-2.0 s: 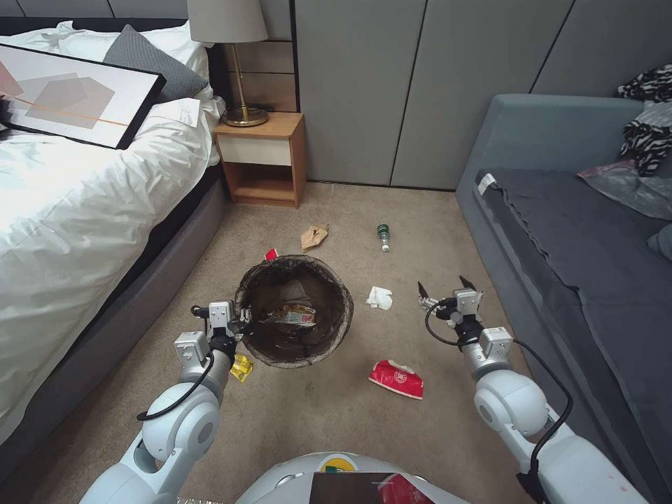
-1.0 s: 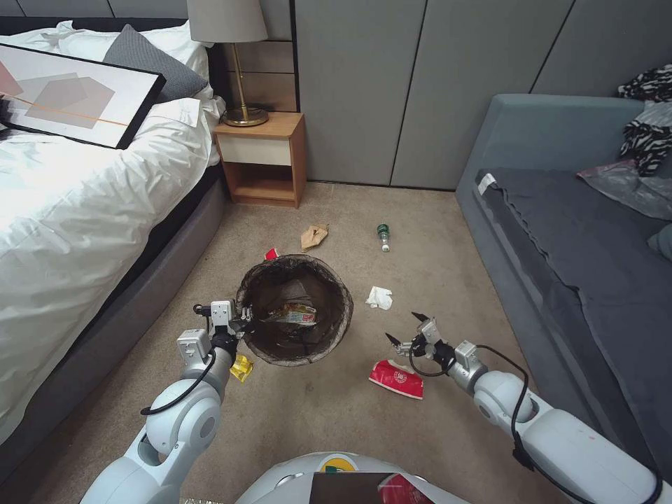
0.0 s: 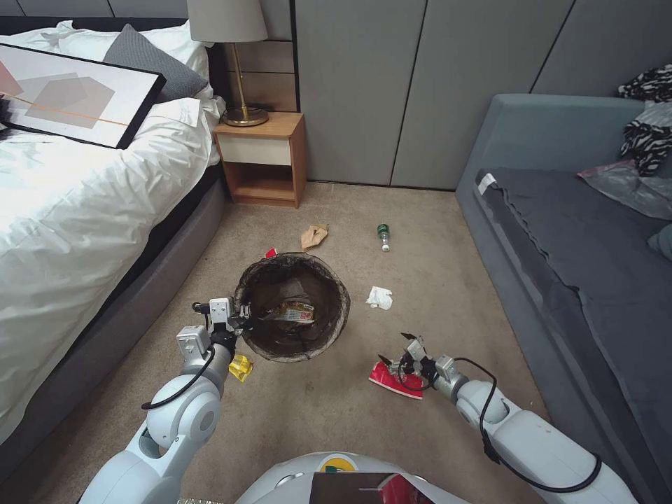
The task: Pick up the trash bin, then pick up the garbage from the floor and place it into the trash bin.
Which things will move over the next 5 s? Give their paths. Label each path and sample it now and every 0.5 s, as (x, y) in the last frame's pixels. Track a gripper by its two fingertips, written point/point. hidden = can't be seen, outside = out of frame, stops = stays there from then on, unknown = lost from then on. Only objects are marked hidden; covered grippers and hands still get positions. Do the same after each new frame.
trash bin with black liner: (291, 307) (292, 307) (292, 307) (293, 307) (292, 306) (292, 305) (295, 306) (304, 314) (309, 326) stops
large red paper package: (397, 379) (397, 379) (397, 379) (397, 379) (396, 378) (393, 378) (392, 371) (403, 301) (395, 242) (354, 231) (308, 279)
robot's left gripper: (251, 292)/(252, 292) (251, 292)/(253, 292) (252, 293)/(253, 293) (252, 292)/(253, 292) (251, 292)/(253, 291) (252, 291)/(253, 291) (251, 290)/(253, 290) (254, 291)/(255, 290) (259, 294)/(260, 293) (268, 302)/(269, 302) (270, 311)/(271, 311)
robot's right gripper: (401, 331)/(379, 352) (397, 343)/(376, 366) (400, 355)/(379, 378) (404, 356)/(383, 378) (402, 355)/(385, 372) (391, 366)/(387, 370) (388, 367)/(388, 367) (389, 362)/(388, 362) (400, 316)/(400, 316) (408, 259)/(407, 259) (394, 213)/(394, 213)

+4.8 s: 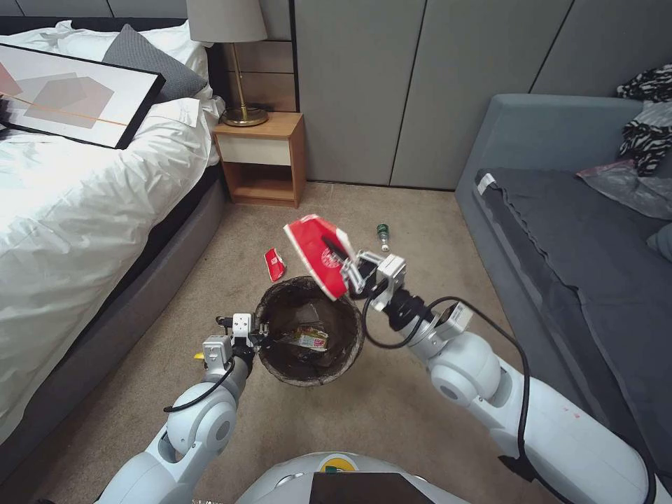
large red paper package: (320, 255) (289, 315) (295, 322) (309, 326) (316, 330) (315, 329) (310, 324) stops
crumpled white tissue: (379, 298) (379, 298) (379, 298) (379, 298) (379, 298) (379, 298) (379, 298) (379, 298) (379, 298) (382, 318) (386, 344)
plastic bottle with green label: (383, 237) (383, 237) (383, 237) (383, 237) (383, 237) (383, 237) (383, 237) (383, 237) (383, 237) (385, 249) (390, 265)
robot's right gripper: (405, 223)/(405, 223) (383, 207)/(383, 207) (360, 212)/(360, 212) (322, 248)/(309, 261) (310, 290)/(281, 325) (317, 292)/(286, 325) (318, 286)/(286, 318) (343, 253)/(307, 279) (429, 237)/(387, 244) (461, 265)/(416, 268) (460, 290)/(416, 291)

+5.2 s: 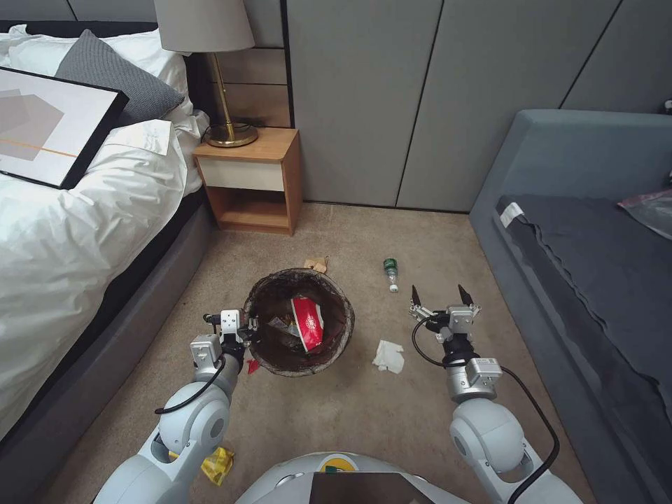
crumpled white tissue: (388, 357) (392, 376) stops
robot's right gripper: (460, 291)/(416, 292) (460, 290)/(416, 291) (460, 288)/(416, 289) (460, 286)/(416, 287) (458, 286)/(414, 285) (460, 285)/(417, 284) (445, 291)/(408, 295) (420, 314)/(390, 324) (413, 339)/(387, 353) (407, 349)/(382, 364) (400, 353)/(380, 366)

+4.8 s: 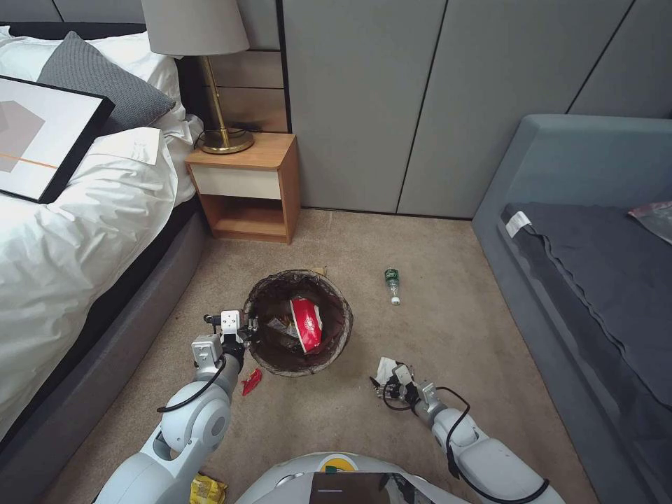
trash bin with black liner: (298, 322) (300, 322) (302, 322) (307, 327) (312, 335) stops
large red paper package: (307, 324) (309, 323) (309, 324) (313, 329) (318, 336) stops
crumpled white tissue: (392, 376) (392, 377) (389, 375) (394, 334) (398, 269) (384, 244) (355, 274) (325, 304) (314, 318) (318, 325) (323, 348)
robot's left gripper: (258, 308)/(259, 308) (258, 308)/(260, 308) (258, 308)/(259, 308) (258, 308)/(259, 308) (258, 308)/(259, 308) (258, 307)/(260, 307) (259, 307)/(260, 307) (260, 307)/(261, 307) (262, 307)/(263, 307) (265, 309)/(266, 309) (274, 319)/(275, 319)
robot's right gripper: (404, 351)/(380, 366) (396, 357)/(383, 365) (389, 363)/(389, 363) (385, 367)/(385, 367) (383, 370)/(383, 370) (379, 374)/(379, 374) (380, 374)/(380, 374) (382, 375)/(382, 375) (381, 377)/(381, 377) (394, 335)/(385, 339) (414, 238)/(382, 244)

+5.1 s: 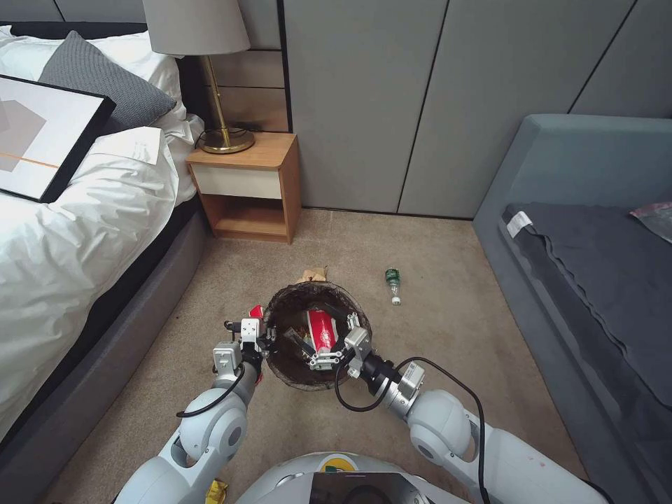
plastic bottle with green label: (394, 286) (394, 286) (394, 286) (394, 286) (394, 286) (395, 290) (400, 312) (407, 339) stops
robot's right gripper: (409, 223)/(372, 233) (398, 221)/(359, 235) (354, 259)/(320, 287) (328, 300)/(297, 335) (328, 308)/(297, 341) (326, 308)/(296, 341) (326, 304)/(295, 337) (396, 253)/(357, 266) (473, 269)/(427, 271) (476, 307)/(431, 304) (469, 307)/(425, 305)

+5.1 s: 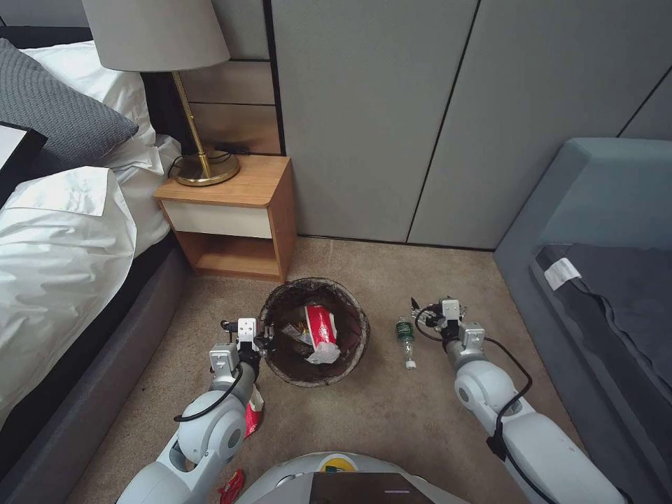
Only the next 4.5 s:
trash bin with black liner: (314, 332) (316, 331) (321, 331) (323, 331) (323, 331) (322, 331) (322, 331) (323, 333) (327, 337) (330, 341)
large red paper package: (321, 332) (322, 331) (328, 332) (329, 332) (329, 332) (329, 331) (329, 331) (331, 333) (334, 337) (335, 342)
crumpled white tissue: (323, 353) (326, 352) (330, 353) (331, 353) (332, 353) (332, 353) (332, 353) (333, 355) (336, 359) (337, 364)
plastic bottle with green label: (407, 342) (407, 342) (407, 342) (407, 342) (407, 342) (406, 342) (406, 342) (415, 327) (430, 301) (429, 244)
robot's left gripper: (267, 312)/(268, 312) (268, 313)/(269, 313) (268, 314)/(269, 314) (269, 314)/(270, 314) (275, 313)/(276, 313) (280, 312)/(281, 312) stops
robot's right gripper: (469, 306)/(425, 304) (469, 304)/(424, 301) (468, 300)/(424, 298) (452, 295)/(415, 295) (434, 298)/(403, 300) (430, 306)/(399, 309) (415, 315)/(397, 317) (401, 327)/(393, 328) (405, 330)/(397, 330) (408, 329)/(400, 329)

